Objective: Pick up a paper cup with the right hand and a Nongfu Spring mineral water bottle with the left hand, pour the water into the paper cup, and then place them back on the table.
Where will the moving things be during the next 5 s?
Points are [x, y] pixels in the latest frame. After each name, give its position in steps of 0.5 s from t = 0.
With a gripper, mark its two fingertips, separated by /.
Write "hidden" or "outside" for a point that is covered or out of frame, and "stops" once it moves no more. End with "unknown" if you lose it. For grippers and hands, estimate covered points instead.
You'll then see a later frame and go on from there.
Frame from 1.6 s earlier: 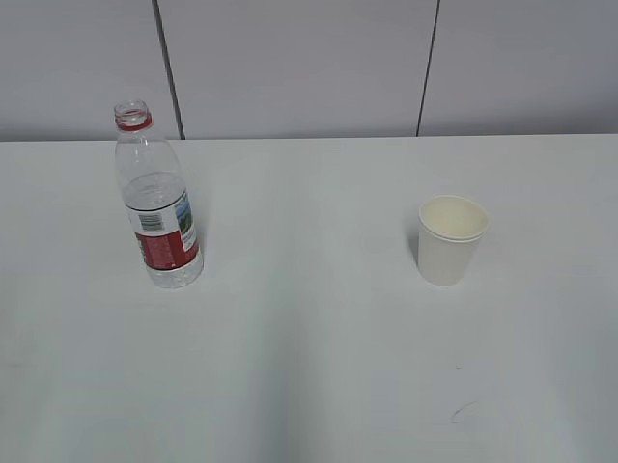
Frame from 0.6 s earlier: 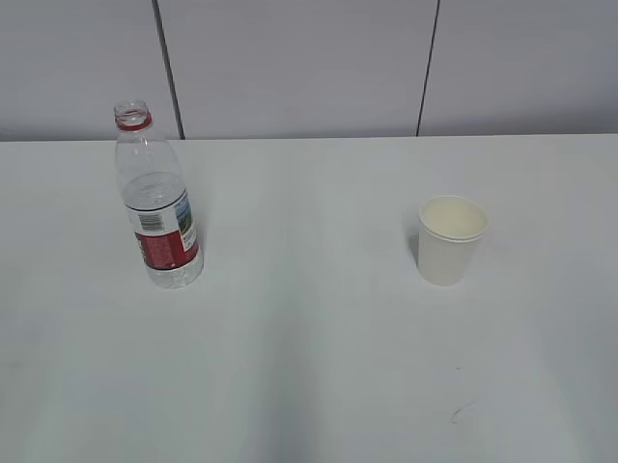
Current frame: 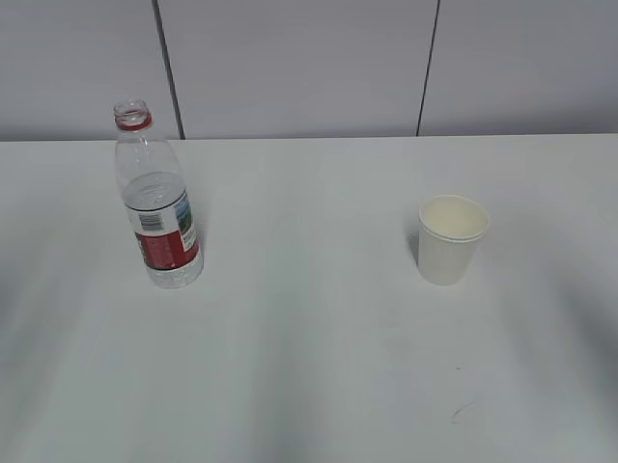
white paper cup: [451, 239] [451, 239] [451, 239] [451, 239] [451, 239] [451, 239] [451, 239] [448, 236] [439, 228] [443, 229] [448, 231]
robot's left gripper: outside outside outside/[33, 171] outside/[44, 175] outside/[46, 176] stops
robot's right gripper: outside [575, 95]/outside [524, 158]/[586, 145] [482, 230]/[535, 213] [469, 275]/[518, 259] [486, 267]/[538, 257] [452, 265]/[501, 255] [426, 250]/[470, 239] [421, 233]/[465, 222] [421, 244]/[464, 233] [425, 251]/[468, 242]

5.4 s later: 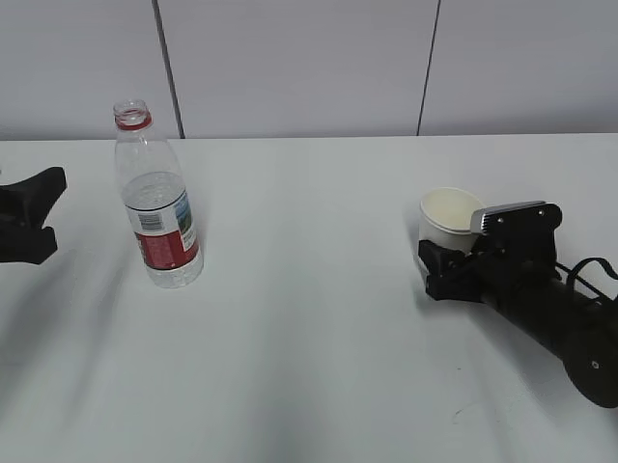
clear water bottle with red label: [159, 201] [159, 201] [159, 201] [159, 200] [158, 197] [159, 197] [162, 193] [146, 176] [132, 164] [128, 166] [127, 168]
white paper cup: [451, 232] [430, 238] [410, 244] [406, 235] [405, 235] [400, 237] [377, 242] [325, 234] [278, 225] [271, 226] [269, 226]
robot's left gripper: [3, 166]/[50, 177] [35, 191]/[86, 209] [79, 227]/[124, 243] [112, 238]/[155, 255] [145, 211]/[184, 225] [171, 209]/[203, 221] [175, 209]/[199, 219] [152, 175]/[179, 186] [137, 168]/[165, 184] [133, 147]/[156, 174] [132, 145]/[152, 174]
robot's right gripper: [428, 251]/[466, 243] [413, 257]/[448, 246] [390, 265]/[422, 248] [387, 259]/[419, 241] [386, 259]/[417, 241] [383, 261]/[413, 243] [363, 265]/[390, 244] [318, 259]/[342, 234] [269, 249]/[292, 223] [263, 252]/[284, 224] [263, 252]/[284, 225]

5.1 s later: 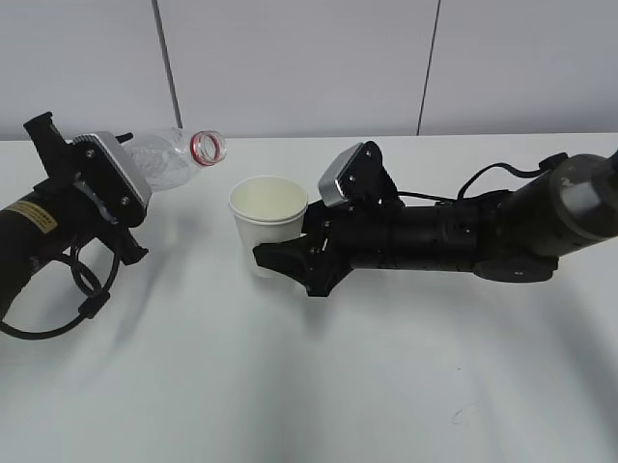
clear water bottle with red label: [127, 168] [129, 168] [133, 169] [139, 170] [145, 168] stops
white paper cup: [268, 226] [256, 233] [253, 233] [254, 235] [258, 239] [261, 241] stops
robot's left gripper: [132, 145]/[152, 174] [129, 144]/[147, 174] [131, 144]/[145, 174] [131, 143]/[144, 173] [140, 139]/[152, 169] stops
robot's right gripper: [262, 252]/[283, 224] [249, 260]/[269, 231] [248, 260]/[269, 230] [250, 261]/[270, 232] [255, 264]/[275, 235] [258, 268]/[279, 239] stops

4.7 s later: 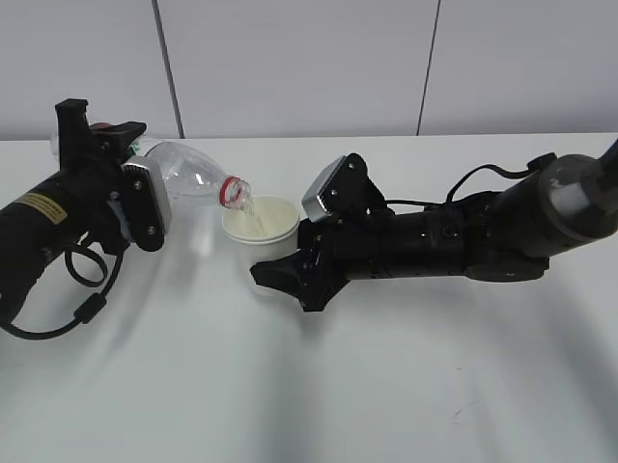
clear water bottle with red label: [146, 167] [144, 166] [143, 166] [142, 166] [142, 166] [143, 166] [147, 165] [144, 162] [142, 160] [134, 155] [126, 143]
white paper cup: [262, 245] [262, 246] [262, 246] [262, 246] [262, 246] [262, 246] [261, 246] [261, 244] [262, 241] [264, 236] [267, 227]
robot's left gripper: [142, 135]/[150, 165] [140, 134]/[147, 164] [139, 134]/[146, 164] [138, 134]/[146, 164] [138, 133]/[146, 164] [138, 133]/[146, 163] [143, 133]/[151, 163] [139, 132]/[148, 163] [137, 132]/[149, 162] [129, 131]/[147, 161] [124, 135]/[152, 157]
robot's right gripper: [259, 270]/[279, 241] [259, 271]/[280, 241] [260, 271]/[280, 241] [260, 271]/[280, 242] [260, 271]/[280, 242] [260, 271]/[280, 242] [259, 272]/[279, 242] [259, 271]/[279, 241] [259, 267]/[280, 239] [260, 261]/[282, 234] [261, 253]/[284, 228]

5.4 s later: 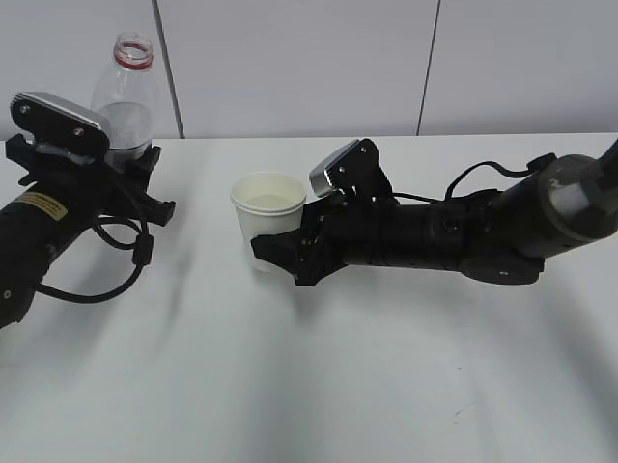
clear water bottle with red label: [121, 134] [109, 123] [108, 123] [110, 124] [112, 128] [113, 132] [114, 134] [114, 134] [117, 138] [121, 142] [126, 147]
white paper cup: [269, 220] [279, 203] [314, 169] [377, 150] [392, 162] [408, 175] [415, 181] stops
robot's left gripper: [122, 139]/[153, 153] [122, 144]/[152, 148] [122, 144]/[152, 147] [123, 144]/[153, 148] [123, 144]/[153, 148] [124, 148]/[154, 152] [126, 156]/[156, 160] [125, 155]/[156, 158] [125, 155]/[156, 158] [125, 155]/[155, 158] [133, 164]/[163, 169]
robot's right gripper: [260, 243]/[285, 220] [265, 223]/[293, 204] [299, 189]/[329, 176] [369, 165]/[401, 158] [403, 164]/[437, 157] [400, 188]/[432, 182] [397, 198]/[429, 192] [394, 199]/[431, 192] [395, 206]/[433, 199] [409, 205]/[449, 198] [433, 191]/[478, 183]

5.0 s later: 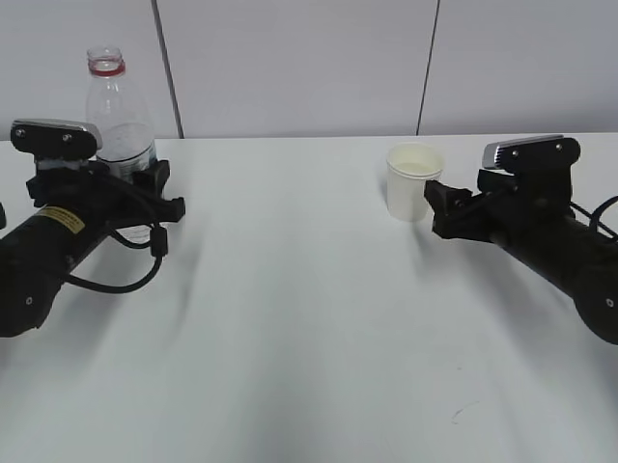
clear water bottle with red label: [126, 147] [135, 151] [144, 156] stops
robot's left gripper: [133, 164]/[163, 169] [151, 162]/[179, 165] [152, 171]/[180, 174] [143, 170]/[184, 175] [134, 156]/[178, 160] [114, 121]/[162, 125] [95, 73]/[146, 76] [89, 38]/[141, 38] outside outside/[10, 128] outside
robot's right gripper: [433, 191]/[478, 183] [440, 180]/[485, 171] [440, 180]/[486, 171] [440, 180]/[486, 171] [448, 178]/[495, 169] [466, 147]/[517, 137] [484, 92]/[539, 85] [510, 54]/[570, 52] [541, 16]/[609, 24] [552, 56]/outside [546, 59]/[616, 69]

